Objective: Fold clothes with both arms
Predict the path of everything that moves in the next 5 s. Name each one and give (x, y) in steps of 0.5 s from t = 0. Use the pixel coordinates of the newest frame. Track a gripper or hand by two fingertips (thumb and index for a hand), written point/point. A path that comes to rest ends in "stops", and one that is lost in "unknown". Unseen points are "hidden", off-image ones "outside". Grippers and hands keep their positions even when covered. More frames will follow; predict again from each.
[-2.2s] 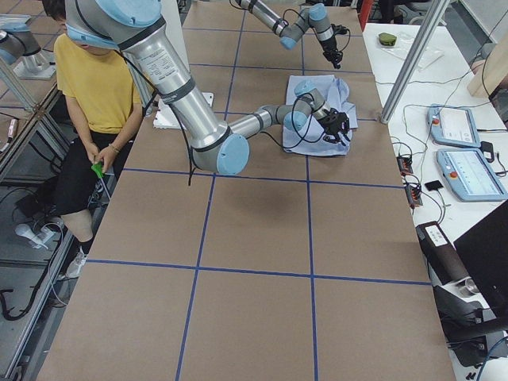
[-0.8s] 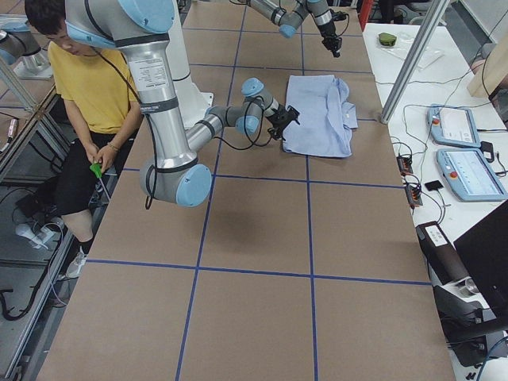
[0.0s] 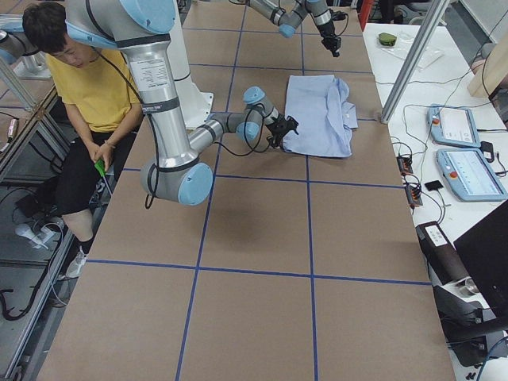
light blue shirt: (319, 116) (318, 116) (316, 116) (315, 117) (289, 121) (275, 123) (263, 124) (256, 125) stops
human hand (with bracelet) on the right: (94, 158)/(105, 170) (94, 157)/(105, 170) (94, 156)/(104, 169) (94, 156)/(104, 169) (92, 154)/(100, 166) (98, 147)/(104, 158) (104, 140)/(109, 148) (109, 136)/(112, 141) outside outside outside
robot's left gripper: (335, 57)/(338, 58) (335, 57)/(338, 58) (335, 57)/(338, 58) (335, 57)/(338, 58) (333, 56)/(335, 56) (323, 54)/(325, 54) (305, 60)/(308, 60) (284, 72)/(288, 73) (276, 82)/(280, 83) (277, 85)/(281, 87) (277, 86)/(281, 87)
robot's right gripper: (297, 135)/(284, 148) (297, 138)/(284, 150) (292, 144)/(290, 147) (282, 135)/(281, 136) (243, 122)/(243, 123) (209, 113)/(208, 113) (208, 108)/(204, 113) (247, 110)/(234, 124) (281, 121)/(267, 135) (285, 125)/(272, 140) (285, 126)/(272, 141)

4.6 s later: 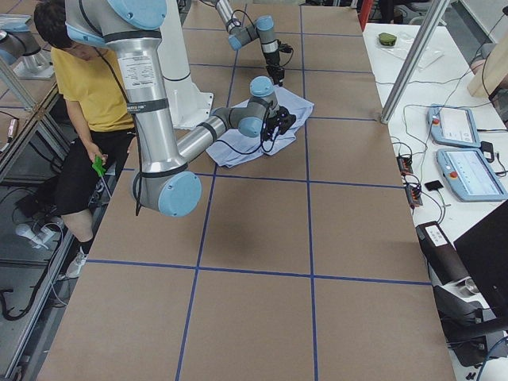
light blue shirt: (256, 125) (256, 124) (257, 124) (262, 121) (280, 110) (287, 109) stops
green-handled grabber stick: (103, 179) (104, 186) (105, 193) (107, 198) (107, 198) (108, 197) (109, 195) (111, 192) stops
human hand on the left: (105, 159)/(99, 166) (103, 167)/(99, 174) (102, 175)/(98, 181) (101, 182)/(98, 188) (103, 182)/(99, 188) (103, 180)/(100, 187) (105, 178)/(102, 185) (107, 175)/(105, 182) (109, 172)/(107, 179) (107, 168)/(104, 175) (107, 167)/(103, 174)
human hand (with bracelet) on the right: outside outside outside (93, 184)/(98, 190) (94, 184)/(99, 190) (94, 183)/(101, 189) (96, 179)/(103, 187) (100, 173)/(106, 183) (104, 168)/(109, 180) stops
robot's left gripper: (277, 85)/(281, 87) (277, 86)/(281, 87) (278, 86)/(280, 87) (286, 85)/(286, 85) (320, 80)/(320, 80) (334, 80)/(334, 80) (330, 75)/(334, 77) stops
robot's right gripper: (285, 126)/(272, 140) (285, 127)/(272, 141) (287, 128)/(274, 142) (288, 128)/(276, 142) (289, 125)/(276, 139) (286, 117)/(274, 131) (273, 110)/(262, 124) (258, 112)/(247, 126) (252, 115)/(241, 128) (250, 117)/(239, 129) (247, 119)/(240, 126)

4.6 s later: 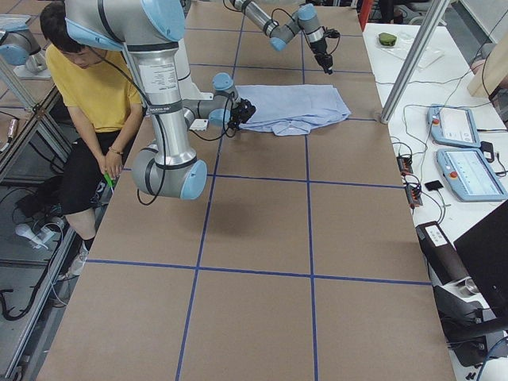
green-handled grabber stick: (112, 188) (111, 188) (110, 189) (109, 189) (103, 190) (75, 201) (47, 213) (21, 223) (18, 226) (15, 228) (12, 230)
human hand on the left: (107, 167)/(104, 175) (107, 167)/(103, 174) (106, 166)/(103, 173) (106, 166)/(102, 173) (104, 166)/(100, 171) (85, 170)/(79, 175) (66, 175)/(58, 178) (48, 180)/(39, 182) (45, 185)/(36, 187) (41, 190)/(33, 191) (38, 195)/(30, 195)
human hand (with bracelet) on the right: (105, 167)/(110, 179) (104, 166)/(109, 179) (103, 165)/(108, 178) (101, 165)/(107, 177) (94, 166)/(108, 178) (94, 164)/(103, 175) (93, 163)/(99, 173) (93, 162)/(94, 171) stops
robot's left gripper: (327, 74)/(331, 75) (327, 73)/(331, 75) (326, 72)/(330, 73) (299, 70)/(303, 70) (259, 71)/(263, 71) (237, 84)/(241, 85) (235, 87)/(239, 88) (232, 89)/(236, 90) (228, 91)/(232, 92) (229, 91)/(229, 91) (228, 76)/(228, 76)
robot's right gripper: (249, 117)/(239, 129) (246, 120)/(241, 126) (243, 120)/(243, 121) (241, 119)/(240, 119) (238, 120)/(238, 120) (237, 120)/(237, 120) (237, 120)/(237, 120) (237, 119)/(237, 119) (237, 119)/(237, 119) (237, 119)/(237, 119) (235, 106)/(235, 106)

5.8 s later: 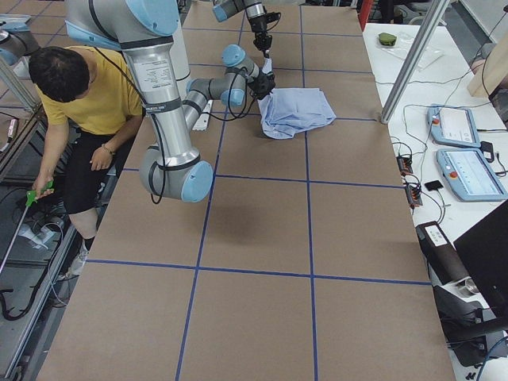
light blue shirt: (292, 108) (299, 107) (302, 109) (304, 109) stops
green-handled grabber stick: (16, 232) (16, 233) (17, 231) (44, 216) (78, 198) (102, 186) (101, 186) (101, 187) (100, 186) (99, 186) (96, 190)
human hand on the left: (39, 196)/(32, 198) (40, 198)/(32, 198) (41, 195)/(34, 197) (60, 184)/(54, 187) (83, 170)/(78, 175) (99, 160)/(94, 166) (98, 159)/(93, 165) (98, 158)/(92, 164) (97, 159)/(92, 165) (96, 160)/(91, 165) outside
robot's left gripper: (267, 60)/(268, 60) (291, 61)/(292, 60) (307, 67)/(307, 67) (315, 77)/(315, 77) (321, 81)/(322, 81) (325, 76)/(328, 76) (324, 72)/(326, 72) (319, 56)/(320, 58) (313, 29)/(312, 31) (310, 7)/(308, 11) outside/(299, 3)
robot's right gripper: (271, 93)/(271, 94) (295, 99)/(295, 100) (311, 105)/(311, 106) (319, 112)/(319, 112) (332, 111)/(327, 115) (353, 103)/(337, 113) (354, 114)/(340, 127) (349, 143)/(341, 160) (345, 175)/(343, 196) (307, 197)/(308, 220) (290, 214)/(289, 238)

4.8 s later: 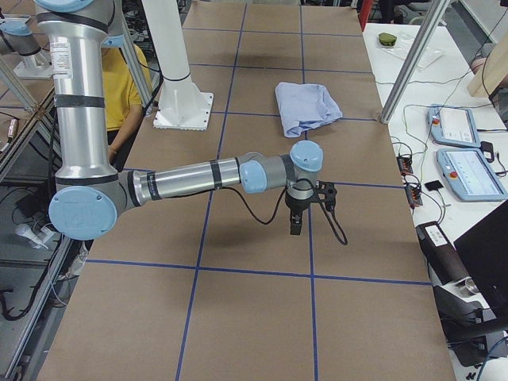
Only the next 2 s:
green-handled grabber stick: (98, 186) (90, 201) (89, 205) stops
robot's right gripper: (293, 210)/(293, 233) (286, 222)/(284, 247) (283, 230)/(281, 256) (287, 232)/(286, 259) (290, 231)/(289, 257)

